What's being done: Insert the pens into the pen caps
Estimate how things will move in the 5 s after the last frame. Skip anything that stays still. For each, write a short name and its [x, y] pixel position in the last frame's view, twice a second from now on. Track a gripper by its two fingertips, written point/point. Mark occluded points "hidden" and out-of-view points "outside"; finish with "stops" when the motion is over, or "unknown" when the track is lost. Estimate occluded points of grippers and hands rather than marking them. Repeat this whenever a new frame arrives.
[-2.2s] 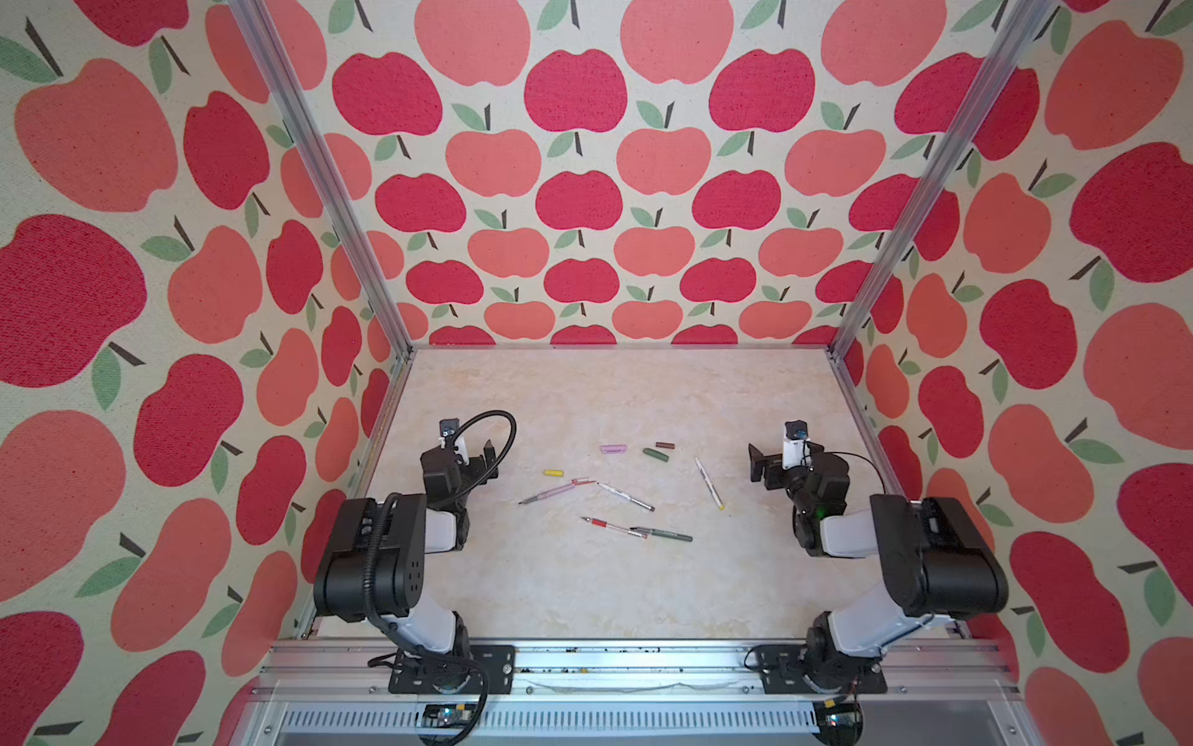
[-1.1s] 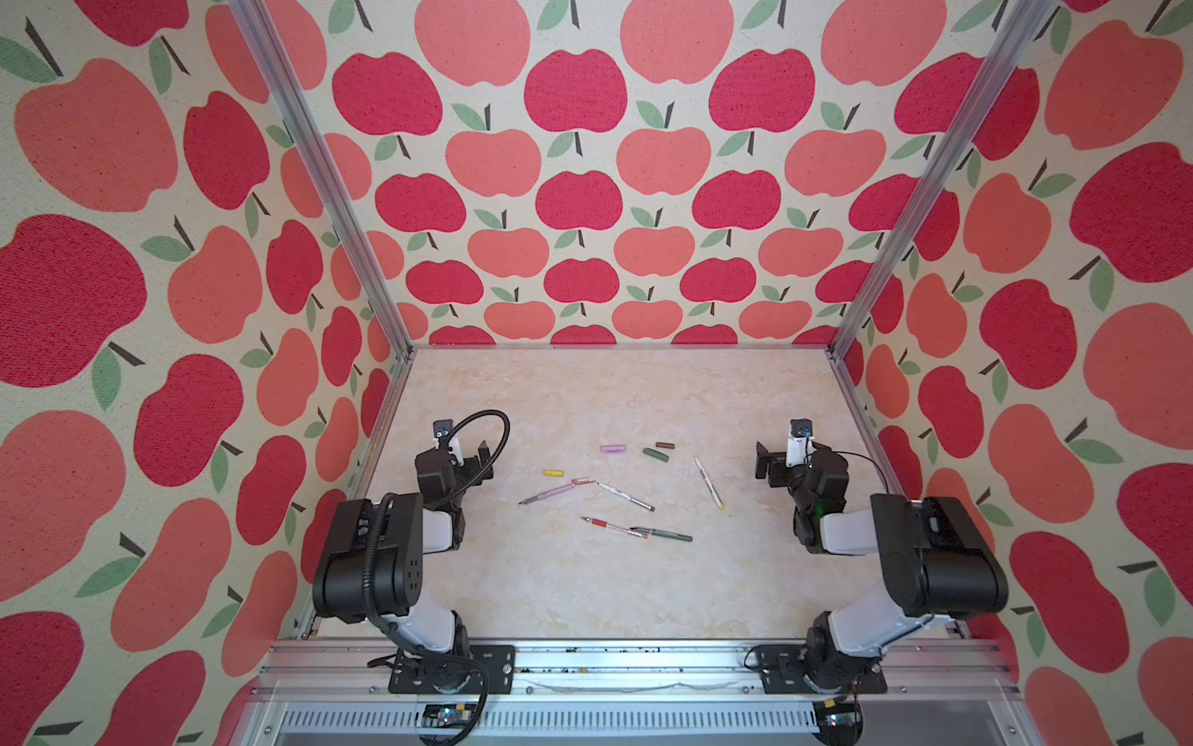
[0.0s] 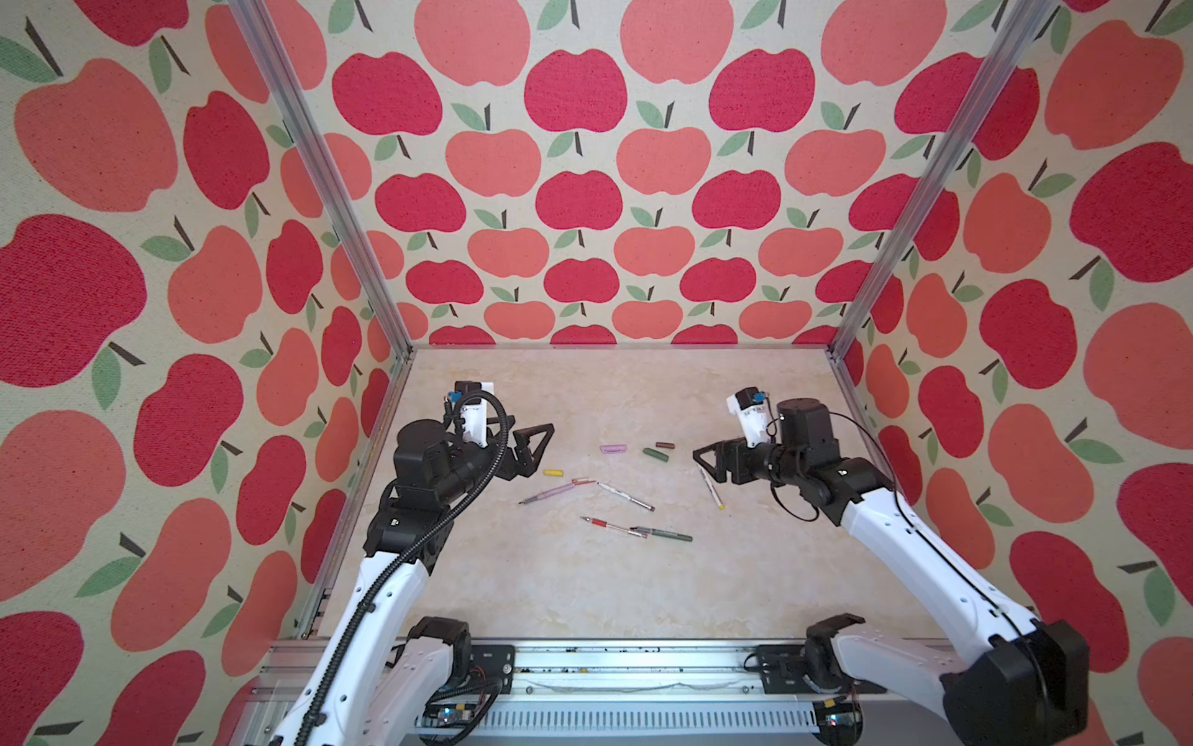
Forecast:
green pen: [662, 533] [662, 533] [662, 533] [663, 533] [664, 531] [664, 529] [664, 526] [665, 520] [667, 483] [662, 427] [639, 435]
left gripper: [554, 427]/[526, 431] [601, 471]/[576, 468] [604, 470]/[580, 468] [604, 468]/[580, 466] [604, 468]/[580, 466] [603, 469]/[579, 467] [602, 472]/[578, 470] [604, 468]/[580, 466] [606, 466]/[582, 466] [624, 474]/[608, 457] [636, 463]/[624, 448]
right gripper: [693, 455]/[718, 446] [664, 523]/[674, 514] [656, 541]/[665, 530] [658, 537]/[663, 529] [657, 533]/[660, 526] [653, 527]/[657, 521] [651, 520]/[654, 515] [652, 515]/[656, 509] [656, 474]/[662, 468] [656, 420]/[660, 416] [634, 427]/[638, 421]

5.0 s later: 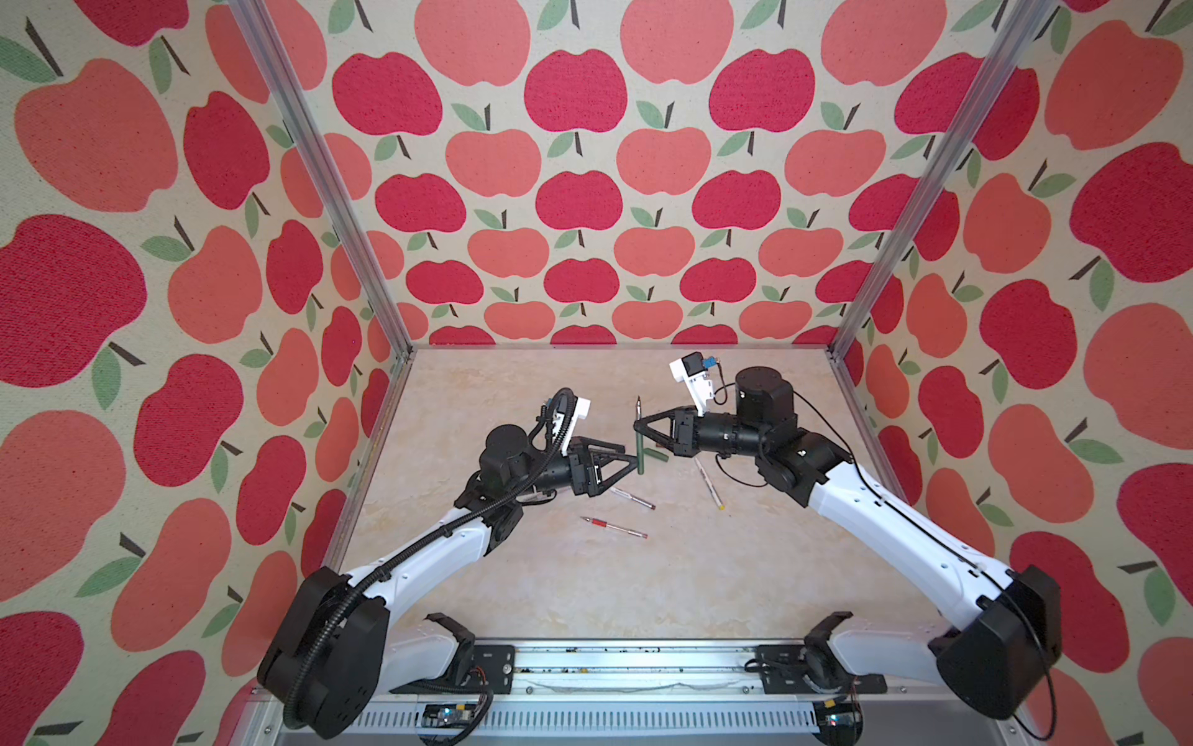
green pen: [639, 435] [634, 440] [634, 442] [636, 440] [638, 440] [617, 447] [600, 468] stops
left gripper: [636, 463]/[624, 448] [643, 457]/[634, 444] [647, 455]/[638, 446] [645, 453]/[639, 449] [647, 453]/[641, 449] [628, 460]/[622, 456] [610, 481]/[604, 477] stops
right gripper: [634, 427]/[638, 421] [628, 431]/[632, 427] [628, 433]/[632, 429] [630, 433]/[634, 427] [630, 435]/[634, 427] [643, 438]/[652, 428] [647, 449]/[658, 440] stops

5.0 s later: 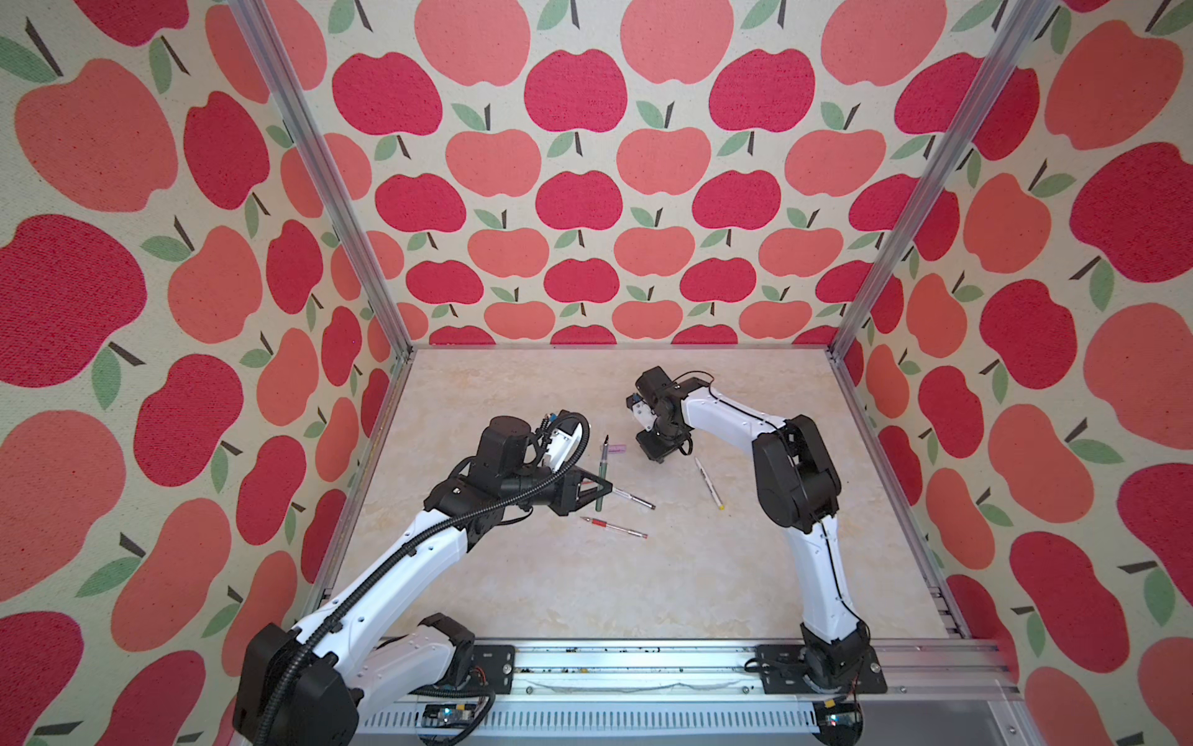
green pen: [602, 474] [602, 472] [602, 472] [602, 472] [605, 469] [615, 469] [626, 471] [638, 472] [638, 467] stops
green pen cap: hidden hidden [656, 455] [654, 459] [656, 454] [656, 435] [655, 412] [654, 390] [646, 397] [640, 404] [637, 408]
left gripper: [611, 487]/[606, 483] [611, 487]/[606, 483] [611, 487]/[606, 483] [611, 485]/[606, 481] [616, 482]/[610, 478] [626, 482]/[620, 479] [636, 484]/[631, 480] [647, 485]/[641, 481] [648, 480]/[642, 477] stops
right gripper: [649, 455]/[656, 449] [649, 453]/[654, 449] [649, 453]/[654, 449] [649, 455]/[654, 451] [650, 452]/[656, 448] [651, 434]/[656, 430] [651, 412]/[655, 408] [651, 390]/[654, 386] [641, 397]/[646, 393] [634, 404]/[640, 400] [632, 408]/[637, 405]

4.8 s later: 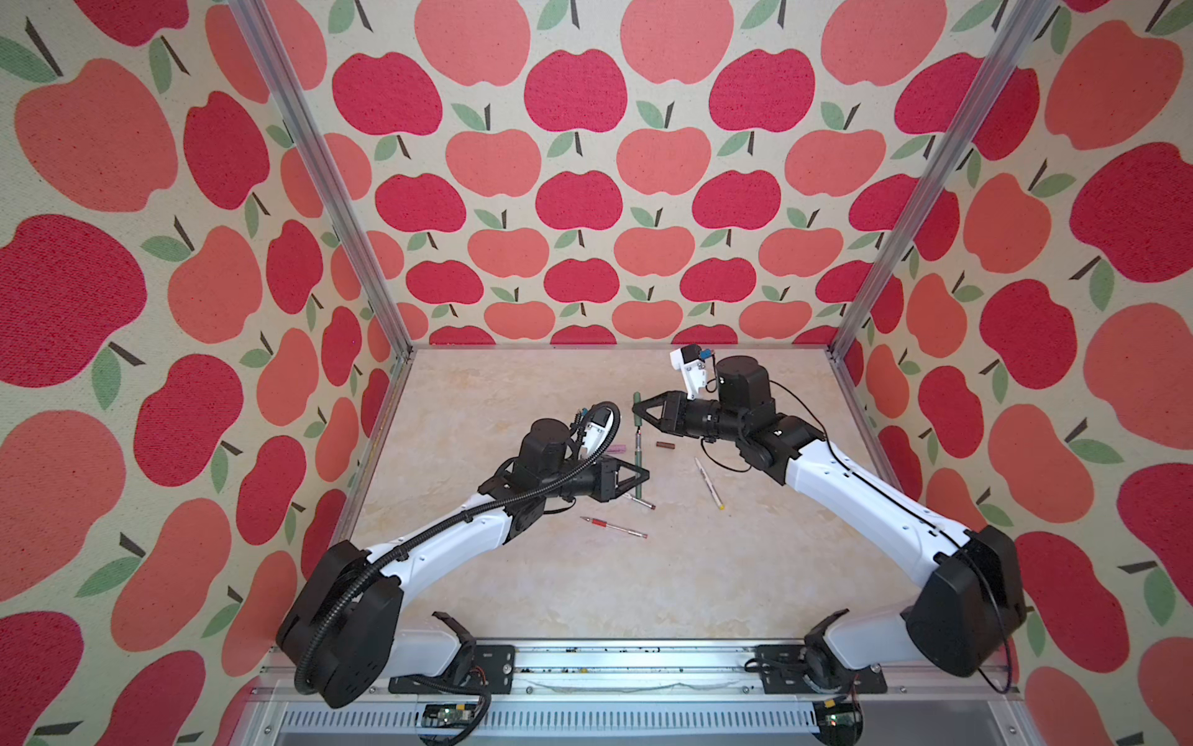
green pen: [638, 463] [638, 461] [634, 457] [628, 455] [623, 453] [610, 449] stops
green pen cap: [638, 408] [636, 408] [631, 414] [625, 418] [619, 421] [610, 417] [605, 426] stops
left gripper: [649, 476]/[643, 472] [647, 474]/[641, 470] [644, 472]/[638, 469] [639, 470]/[633, 466] [634, 468]/[628, 464] [621, 462]/[616, 458] [610, 468]/[603, 464] [608, 470]/[600, 466] [609, 469]/[601, 465] stops
right gripper: [632, 408]/[638, 405] [632, 408]/[636, 405] [628, 415]/[632, 412] [621, 420]/[626, 417] [615, 425]/[621, 421] [610, 436]/[621, 429] [617, 431]/[630, 423] [604, 424]/[616, 417] [599, 422]/[609, 416] stops

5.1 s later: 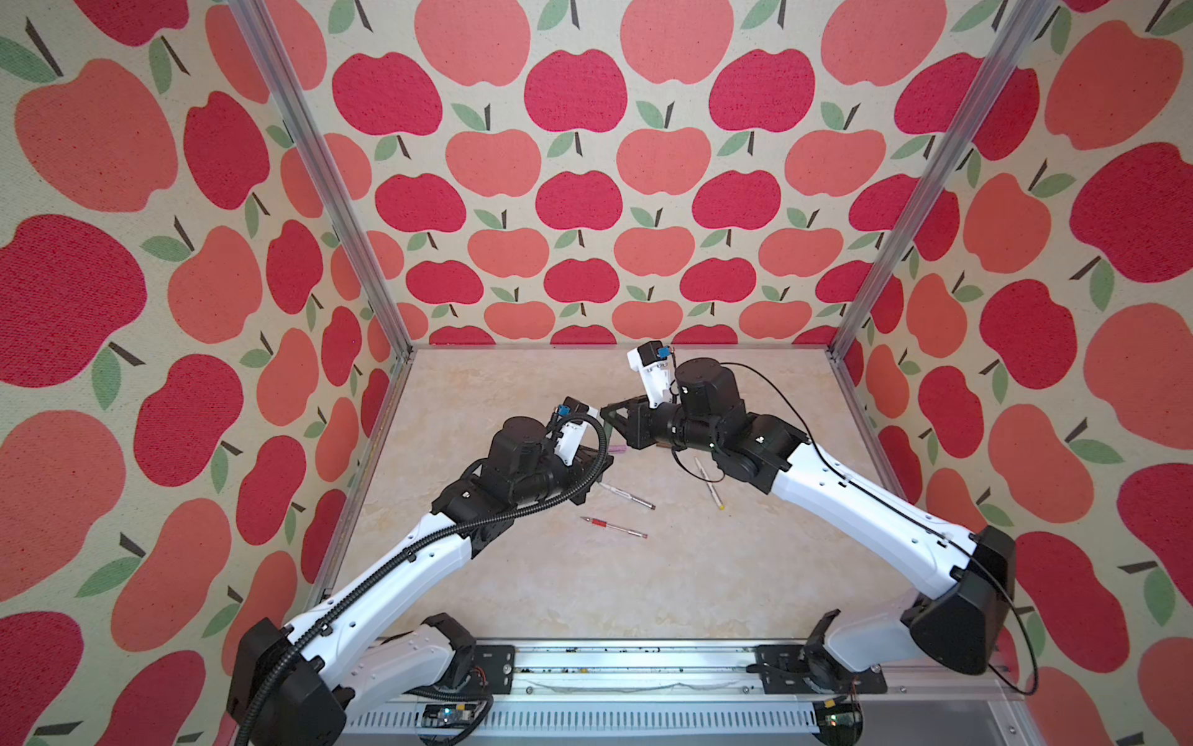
green pen: [604, 453] [606, 440] [608, 433] [610, 431] [608, 429] [608, 429] [612, 438] [617, 440] [621, 440] [628, 435] [644, 423]
green pen cap: [608, 427] [610, 414] [611, 407] [613, 405] [611, 403] [611, 403] [618, 412] [622, 413] [624, 412] [633, 407] [651, 394]
right gripper: [600, 412]/[606, 408] [604, 402]/[610, 398] [608, 397]/[613, 394] [611, 397]/[617, 394] [610, 395]/[615, 392] [610, 395]/[615, 392] [611, 421]/[619, 415] [613, 434]/[620, 429] [615, 433]/[621, 429] [623, 429]/[629, 425] [641, 416]/[647, 412]

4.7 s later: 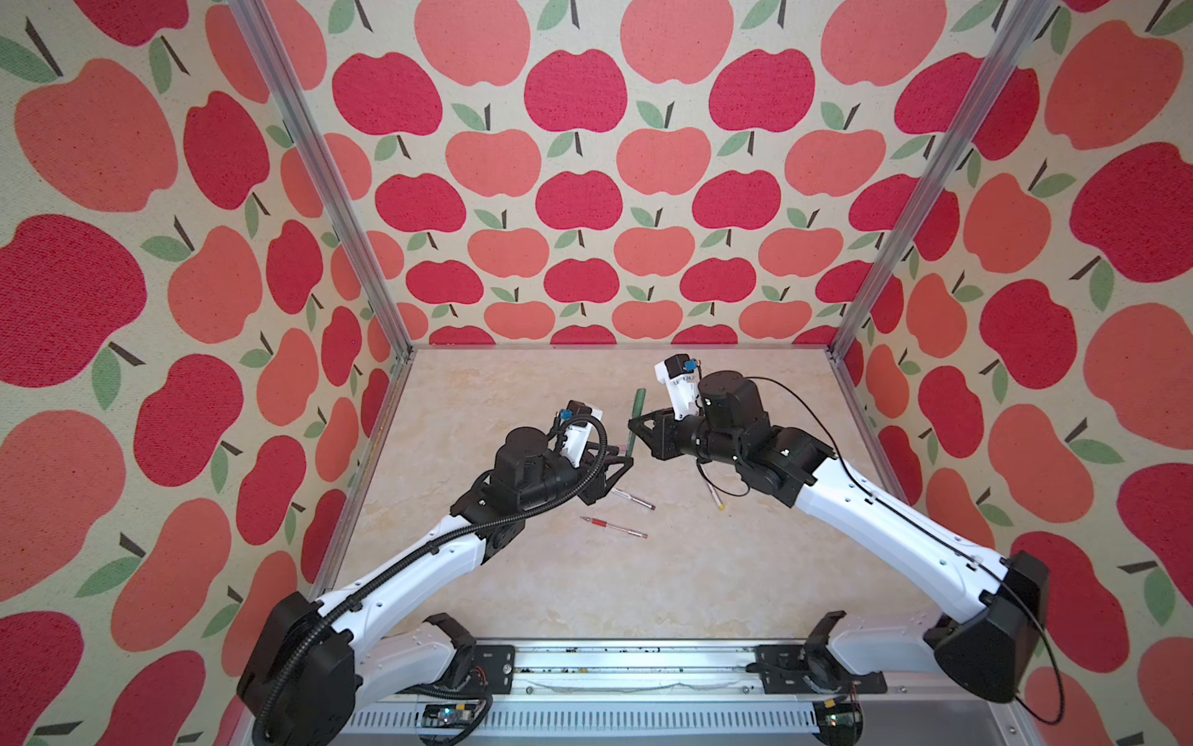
green pen: [632, 431] [655, 416] [652, 420] [643, 430] stops
green pen cap: [639, 403] [661, 387] [654, 392] [641, 405] [638, 409] stops
left gripper: [634, 461]/[615, 449] [630, 475]/[607, 469] [627, 483]/[603, 480] [624, 482]/[600, 478] [622, 478]/[598, 475] [621, 477]/[597, 473] stops
right gripper: [628, 425]/[634, 421] [652, 408]/[658, 404] [648, 410]/[655, 407] [637, 419]/[645, 417] stops

